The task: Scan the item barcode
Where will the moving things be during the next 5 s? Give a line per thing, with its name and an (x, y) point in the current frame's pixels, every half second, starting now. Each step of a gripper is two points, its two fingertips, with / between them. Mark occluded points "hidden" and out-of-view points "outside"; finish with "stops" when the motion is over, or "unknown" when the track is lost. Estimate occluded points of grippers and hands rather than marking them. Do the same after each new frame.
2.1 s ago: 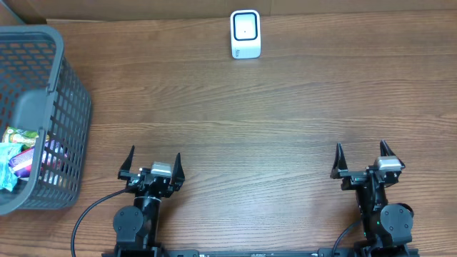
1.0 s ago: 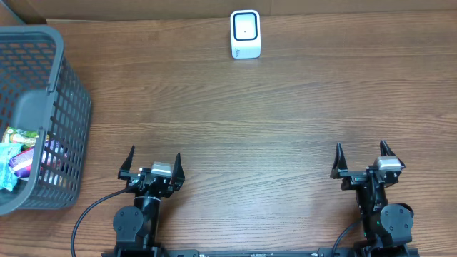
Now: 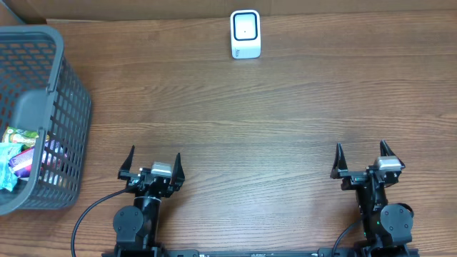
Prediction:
robot's left gripper: (134, 148)/(173, 155) (135, 148)/(174, 155) (124, 144)/(166, 150) (118, 117)/(162, 127) (115, 82)/(162, 99) (128, 73)/(172, 90) (147, 79)/(187, 92) (120, 78)/(153, 70) (1, 155)/(18, 112) outside/(3, 134) (22, 184)/(30, 145)
robot's right gripper: (339, 145)/(380, 142) (339, 145)/(380, 142) (348, 139)/(392, 139) (350, 138)/(395, 138) (355, 134)/(404, 129) (352, 116)/(402, 108) (313, 108)/(351, 99) (299, 113)/(332, 104) (299, 116)/(332, 108) stops

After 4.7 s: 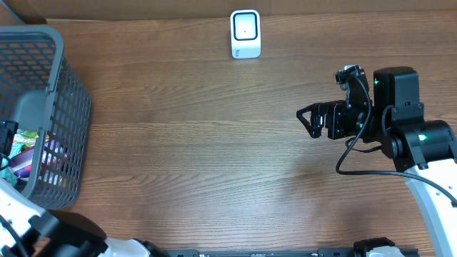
purple box: (37, 158) (37, 158) (28, 137) (15, 106) (110, 82) (222, 97) (249, 120) (237, 131) stops
robot's left gripper: (4, 177)/(12, 137) (28, 184)/(34, 147) (37, 168)/(37, 166) outside (98, 67)/(100, 65) (220, 100)/(221, 100) (245, 111)/(266, 114) (196, 73)/(234, 74) (34, 66)/(70, 32) outside/(11, 102) (30, 176)/(42, 141)
robot's right gripper: (299, 119)/(332, 111) (299, 119)/(332, 111) (299, 119)/(332, 111) (298, 118)/(331, 111) (297, 114)/(329, 106) (303, 111)/(337, 104) (303, 109)/(338, 102) (303, 109)/(338, 102) (303, 110)/(338, 103) (303, 111)/(338, 104) (303, 115)/(338, 108)

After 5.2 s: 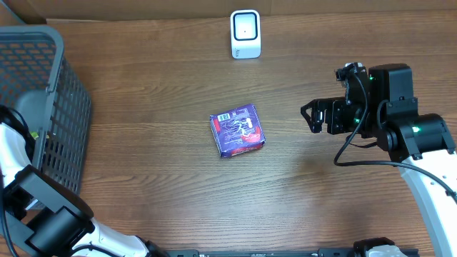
white tube with gold cap: hidden hidden hidden (0, 120) (31, 104) (27, 126) hidden (43, 114) (43, 114) (45, 114) (50, 116)
light blue packet: hidden hidden hidden (3, 172) (6, 173) (14, 173) (13, 173) (13, 173) (12, 173) (7, 173) (4, 173)
robot's left gripper: (39, 193)/(53, 160) (47, 195)/(53, 179) (48, 182)/(48, 181) outside (37, 64)/(38, 64) (131, 64)/(131, 64) (51, 64)/(87, 41) outside outside/(14, 85) (22, 129)/(42, 103) (44, 120)/(50, 113)

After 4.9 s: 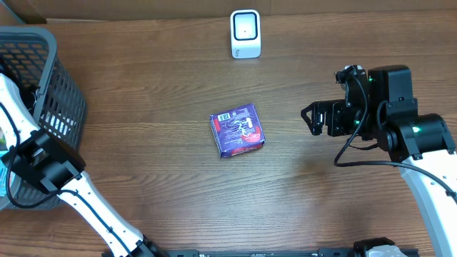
white tube with gold cap: (50, 116) (51, 117) (52, 119) (52, 119) (52, 119) (52, 119) (52, 118) (47, 118) (41, 117) stops
robot's left gripper: (38, 126)/(54, 108) (50, 116)/(50, 116) outside outside (4, 110)/(24, 85) (18, 111)/(37, 93) (40, 110)/(41, 109) (38, 111)/(38, 111) (18, 101)/(19, 101) (22, 105)/(22, 105) (15, 101)/(15, 101)

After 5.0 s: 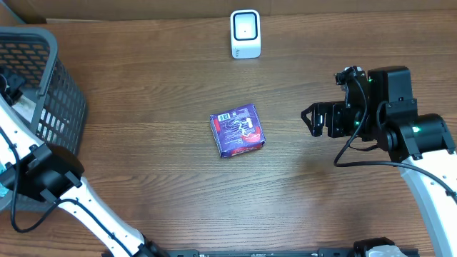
robot's left gripper: (15, 101)/(15, 101) (21, 111)/(27, 105) (38, 130)/(53, 113) (40, 125)/(53, 110) (45, 125)/(60, 106) (35, 116)/(50, 96) outside/(6, 71) outside outside outside (26, 131)/(39, 107)

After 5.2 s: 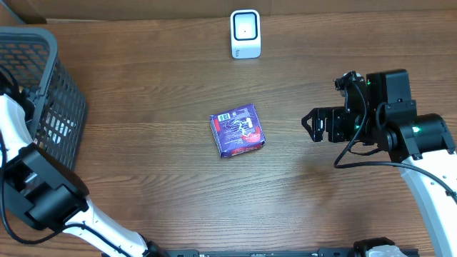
purple box: (237, 131) (237, 131) (237, 131) (237, 131) (237, 131) (237, 131) (244, 131) (248, 132) stops
white tube with gold cap: (41, 114) (41, 115) (43, 112) (13, 82) (37, 49) (157, 92) (205, 121) (215, 125) stops
robot's left gripper: (29, 129)/(44, 104) (43, 130)/(58, 106) (52, 120)/(53, 119) (19, 96)/(19, 96) (51, 67)/(51, 67) (169, 110)/(169, 110) (200, 135)/(200, 135) (204, 132)/(228, 135) (98, 72)/(127, 59) outside/(4, 108) (8, 145)/(20, 120)

